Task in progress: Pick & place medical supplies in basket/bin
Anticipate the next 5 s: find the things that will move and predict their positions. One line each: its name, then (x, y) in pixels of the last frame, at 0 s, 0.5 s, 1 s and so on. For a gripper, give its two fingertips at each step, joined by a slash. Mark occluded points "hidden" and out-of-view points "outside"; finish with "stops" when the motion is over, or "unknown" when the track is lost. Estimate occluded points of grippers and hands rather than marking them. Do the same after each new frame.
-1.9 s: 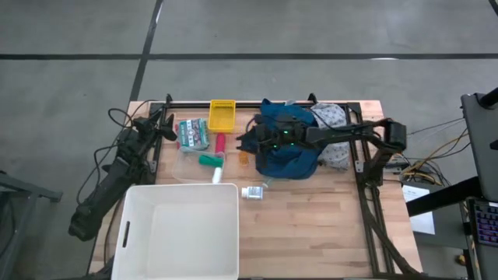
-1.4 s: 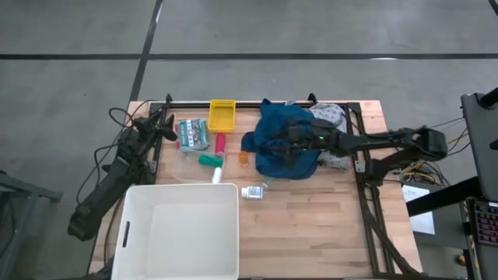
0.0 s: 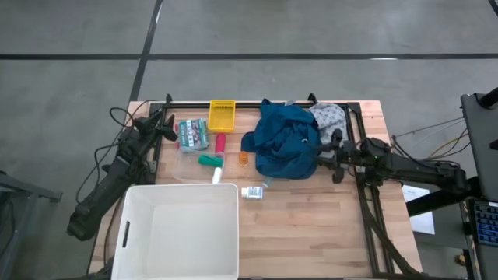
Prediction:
robot's left gripper: (163, 112)/(174, 115) (163, 112)/(174, 115) (163, 112)/(174, 115) (163, 112)/(174, 115) (163, 112)/(174, 115) (163, 112)/(174, 115) (163, 113)/(174, 115) (171, 113)/(180, 121) (171, 115)/(180, 122) (175, 114)/(185, 118) (188, 115)/(197, 120)

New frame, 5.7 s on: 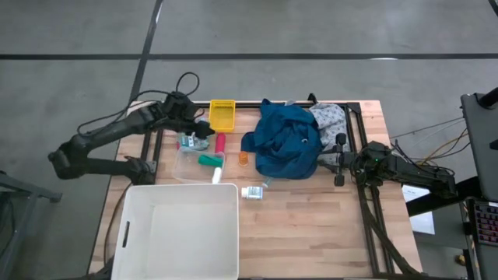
robot's left gripper: (205, 129)/(215, 132) (210, 127)/(220, 126) (211, 126)/(221, 124) (212, 133)/(223, 129) (220, 141)/(232, 138) (217, 139)/(231, 138) (217, 140)/(232, 139) (215, 142)/(229, 142) (213, 147)/(227, 146) (216, 147)/(225, 147) (219, 149)/(225, 149)

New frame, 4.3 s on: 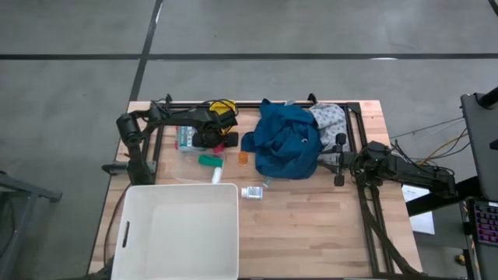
pink pill bottle: (219, 143) (220, 144) (219, 141) (215, 129) (210, 129) (207, 145) (202, 157) (202, 159) (202, 161) (202, 168) (203, 170)
robot's left gripper: (215, 147)/(226, 147) (218, 149)/(225, 149) (219, 143)/(225, 143) (215, 129)/(221, 131) (211, 134)/(216, 139) (207, 146)/(209, 153) (204, 160)/(205, 167) stops

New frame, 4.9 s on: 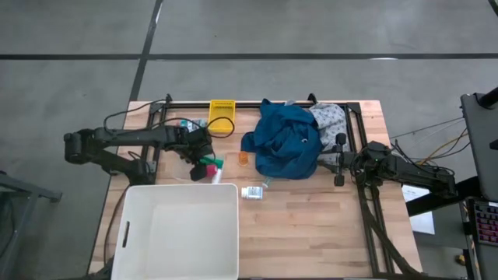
robot's left gripper: (203, 158)/(207, 169) (207, 155)/(211, 166) (215, 145)/(219, 156) (217, 144)/(224, 152) (235, 130)/(240, 142) (250, 140)/(254, 151) (247, 149)/(249, 160) stops

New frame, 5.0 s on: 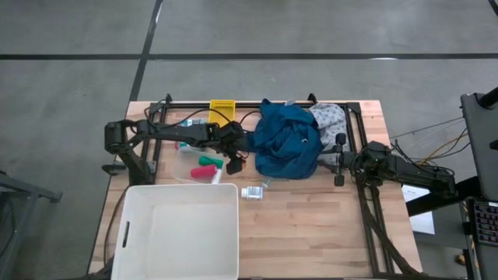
orange pill bottle: (242, 158) (240, 156) (240, 155) (240, 155) (240, 155) (240, 154) (240, 154) (240, 152) (244, 142) (234, 128) (224, 114)
robot's left gripper: (244, 150)/(246, 161) (241, 144)/(243, 155) (242, 139)/(245, 150) (241, 144)/(244, 155) (239, 146)/(242, 157) (238, 148)/(241, 159) (239, 149)/(241, 157) (240, 148)/(242, 156) (245, 137)/(247, 145) (233, 121)/(238, 129) (222, 113)/(228, 120)

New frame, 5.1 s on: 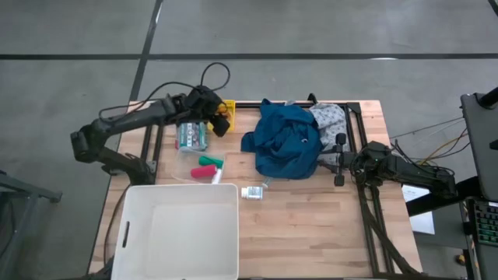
orange pill bottle: (222, 111) (218, 108) (215, 106) (211, 101) (219, 102) (222, 106) (226, 101) (233, 89) (230, 94) (226, 100) (223, 105)
robot's left gripper: (220, 110)/(227, 116) (214, 103)/(221, 108) (213, 101)/(220, 106) (210, 98)/(218, 101) (212, 92)/(220, 93) (214, 98)/(222, 98) (215, 97)/(223, 97) (224, 83)/(232, 84) (217, 97)/(226, 96) (212, 103)/(222, 103) (215, 98)/(225, 99)

